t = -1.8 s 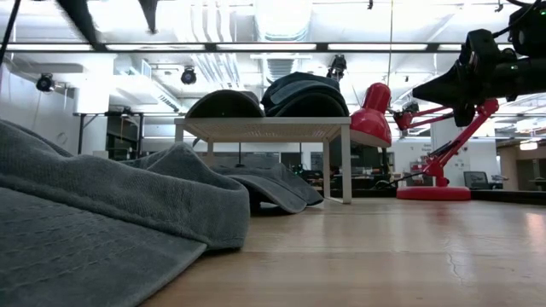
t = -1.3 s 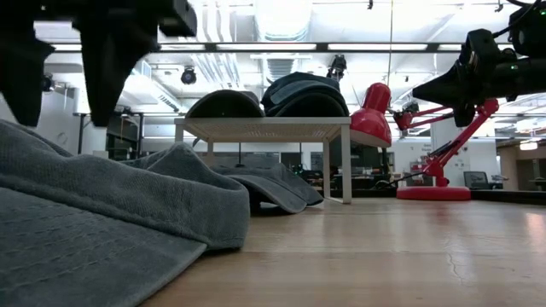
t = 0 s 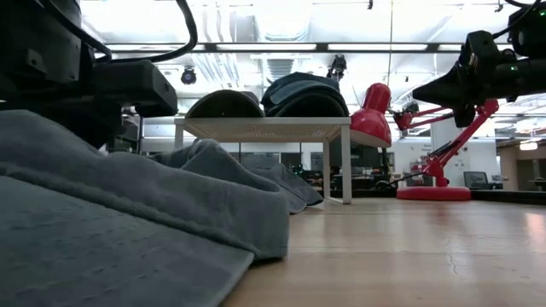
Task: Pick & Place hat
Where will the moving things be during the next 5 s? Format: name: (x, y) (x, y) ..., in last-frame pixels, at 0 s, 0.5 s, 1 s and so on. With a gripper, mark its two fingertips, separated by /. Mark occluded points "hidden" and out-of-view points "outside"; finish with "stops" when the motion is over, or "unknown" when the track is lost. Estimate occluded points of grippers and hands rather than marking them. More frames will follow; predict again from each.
gray baseball cap: (126, 213) (137, 208) (174, 121) (206, 46) (224, 12) (227, 27) (230, 41) (234, 56) (235, 63) (235, 71) (228, 81)
robot's left gripper: outside/(52, 246) (73, 210)/(74, 210) (180, 42)/(181, 42) outside outside outside (210, 10)/(210, 10) (206, 29)/(206, 29) (208, 50)/(208, 50) (205, 54)/(206, 52) (201, 54)/(206, 45)

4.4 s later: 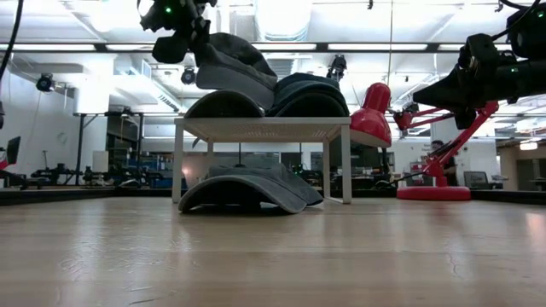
gray baseball cap: (236, 69) (230, 79) (223, 90) (218, 98) stops
gray baseball cap: (251, 188) (251, 188) (251, 188) (251, 188) (251, 188) (251, 188) (251, 188) (250, 189) (246, 191) (221, 191) (200, 191)
robot's left gripper: (206, 54)/(206, 52) (203, 55)/(206, 48) (191, 44)/(201, 30) (189, 48)/(201, 36) (204, 41)/(217, 27) (221, 25)/(237, 5) (236, 74)/(257, 58) (234, 130)/(259, 119) (228, 180)/(255, 174) (187, 167)/(220, 160) (203, 131)/(229, 124)

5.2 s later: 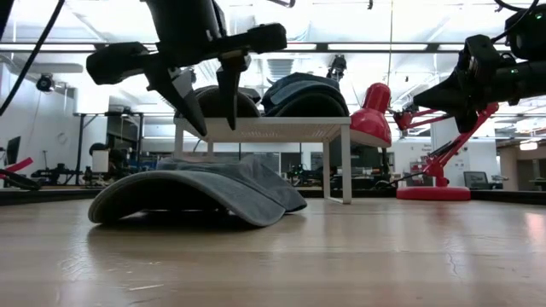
gray baseball cap: (200, 191) (200, 191) (200, 191) (196, 191) (178, 189) (160, 188) (144, 172) (132, 85) (210, 43) (235, 23) (227, 19)
robot's left gripper: (212, 130)/(237, 123) (210, 131)/(241, 123) (211, 136)/(276, 113) (213, 164)/(277, 148) (168, 217)/(235, 210) (199, 214)/(205, 213) (199, 186)/(199, 186) (205, 97)/(205, 97) outside outside outside

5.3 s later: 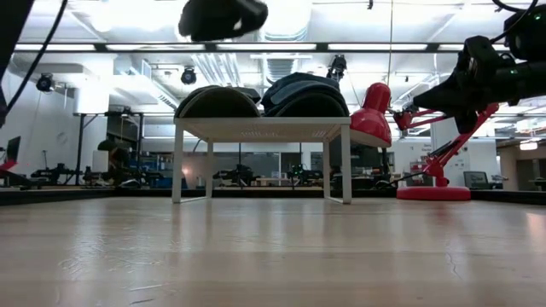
gray baseball cap: (222, 17) (223, 43) (225, 68) (224, 80) stops
robot's left gripper: (231, 6)/(231, 6) (231, 49)/(231, 49) (233, 76)/(233, 76) (236, 87)/(236, 87) (235, 89)/(244, 88) (228, 78)/(247, 75) (231, 49)/(250, 42) (233, 4)/outside outside outside outside

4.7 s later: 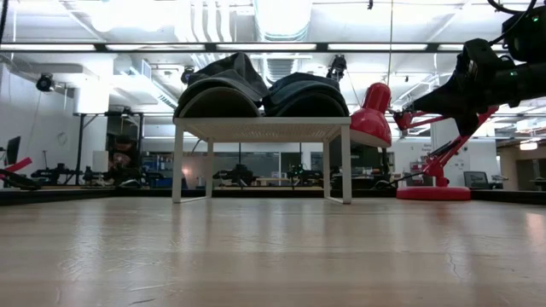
robot's left gripper: outside (173, 3)/outside (147, 39)/(140, 15) (137, 41)/(131, 20) (129, 48)/(123, 29) (128, 69)/(122, 51) (127, 99)/(123, 85) (127, 103)/(124, 89) stops
robot's right gripper: (414, 104)/(414, 105) (414, 100)/(414, 101) (415, 87)/(414, 88) (415, 87)/(414, 88) (415, 87)/(414, 88) (415, 87)/(414, 88) (414, 86)/(414, 87) (412, 93)/(412, 94) (412, 96)/(412, 97) (415, 85)/(414, 86) (424, 83)/(424, 84)

